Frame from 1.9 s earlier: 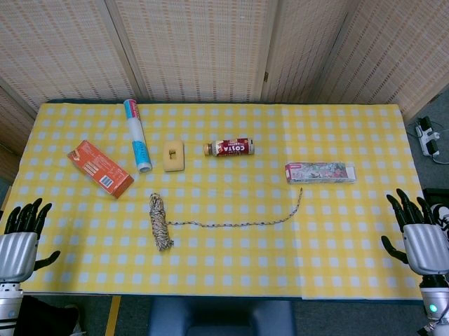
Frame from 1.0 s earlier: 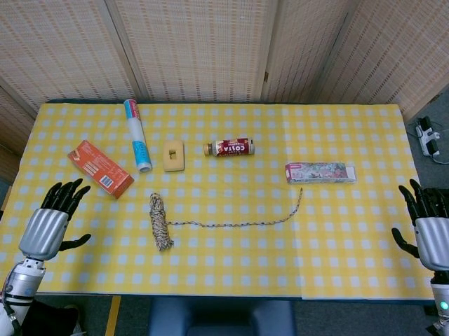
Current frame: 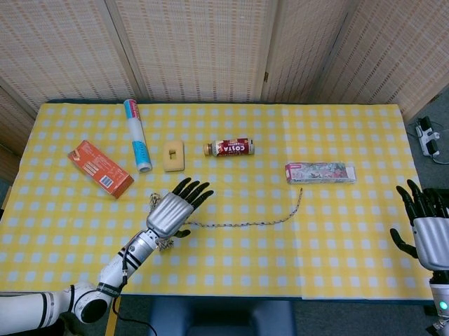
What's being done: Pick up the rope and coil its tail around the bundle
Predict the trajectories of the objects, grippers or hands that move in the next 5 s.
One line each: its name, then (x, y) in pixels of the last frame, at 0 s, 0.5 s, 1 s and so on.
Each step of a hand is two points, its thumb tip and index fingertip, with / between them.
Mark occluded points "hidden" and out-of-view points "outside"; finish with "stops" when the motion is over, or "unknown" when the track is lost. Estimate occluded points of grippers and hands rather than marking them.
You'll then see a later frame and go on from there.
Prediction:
speckled rope bundle: (184, 222) (184, 222) (177, 223) (173, 224) (169, 224) stops
left robot hand: (189, 232)/(213, 192) (186, 233)/(207, 195) (159, 232)/(172, 191) (147, 242)/(156, 199) (134, 244)/(139, 202) (131, 239)/(134, 205) (137, 235)/(140, 211) (142, 229)/(144, 212) stops
right robot hand: (391, 230)/(397, 187) (391, 230)/(396, 188) (389, 230)/(394, 188) (389, 230)/(395, 188) (390, 230)/(396, 188) (391, 232)/(397, 190) (388, 233)/(393, 191) (365, 231)/(363, 193) (319, 232)/(307, 208) (281, 228)/(272, 213) (279, 220)/(272, 209)

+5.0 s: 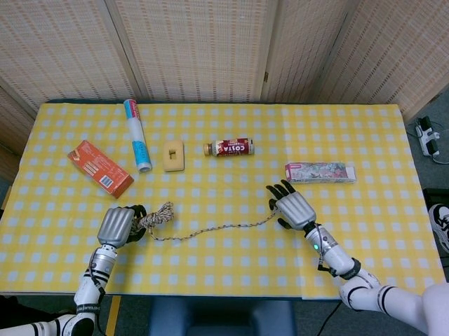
speckled rope bundle: (170, 220) (169, 220) (168, 219) (168, 219) (168, 218) (175, 208) (205, 214) (230, 220) (215, 201) (195, 176) (180, 165)
left robot hand: (144, 229)/(145, 214) (144, 228)/(145, 214) (144, 228)/(145, 213) (144, 228)/(145, 213) (144, 226)/(145, 212) (155, 214)/(156, 200) (194, 219)/(196, 203) (220, 230)/(224, 211) (204, 217)/(210, 192) (186, 191)/(185, 166) (171, 174)/(168, 154)
right robot hand: (279, 220)/(272, 209) (274, 219)/(268, 211) (271, 219)/(267, 213) (271, 219)/(268, 215) (270, 217)/(268, 214) (258, 220)/(256, 216) (234, 204)/(231, 200) (232, 180)/(229, 175) (261, 182)/(259, 178) (270, 206)/(267, 202) (263, 225)/(260, 222)

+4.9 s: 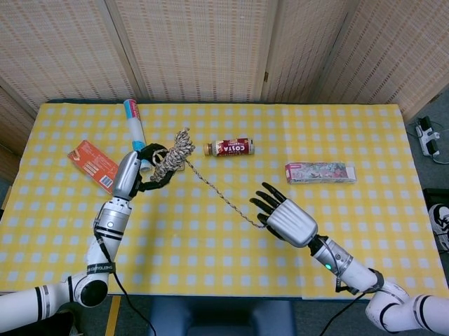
speckled rope bundle: (181, 163) (177, 175) (190, 193) (204, 204) (196, 195) (181, 174) (173, 169) (181, 181) (189, 190) (196, 197) (204, 203)
left robot hand: (172, 172)/(168, 152) (168, 183)/(167, 165) (188, 201)/(189, 182) (196, 215)/(200, 194) (188, 213)/(191, 186) (174, 191)/(172, 167) (165, 180)/(163, 162) (173, 191)/(173, 173) (184, 199)/(185, 182) (194, 205)/(193, 187) (200, 212)/(201, 193)
right robot hand: (268, 228)/(265, 224) (244, 216)/(240, 212) (208, 198)/(202, 194) (224, 178)/(220, 173) (253, 181)/(250, 177) (257, 201)/(254, 197) (257, 213)/(252, 209) (226, 204)/(221, 200) (203, 201)/(197, 196) (195, 194)/(190, 189) (206, 181)/(202, 176)

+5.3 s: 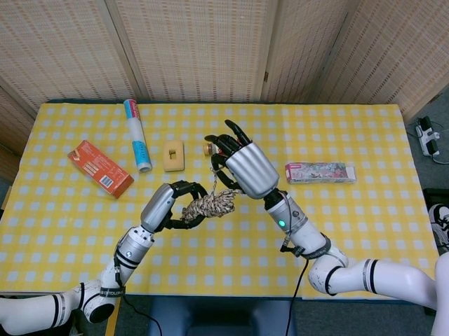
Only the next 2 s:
speckled rope bundle: (210, 205) (202, 193) (193, 183) (179, 178) (164, 174)
left robot hand: (203, 216)/(206, 195) (193, 209)/(196, 186) (184, 198)/(185, 177) (172, 190)/(172, 170) (158, 187)/(156, 168)
right robot hand: (218, 173)/(215, 168) (231, 186)/(227, 179) (233, 195)/(226, 184) (260, 199)/(241, 163) (313, 209)/(302, 169)

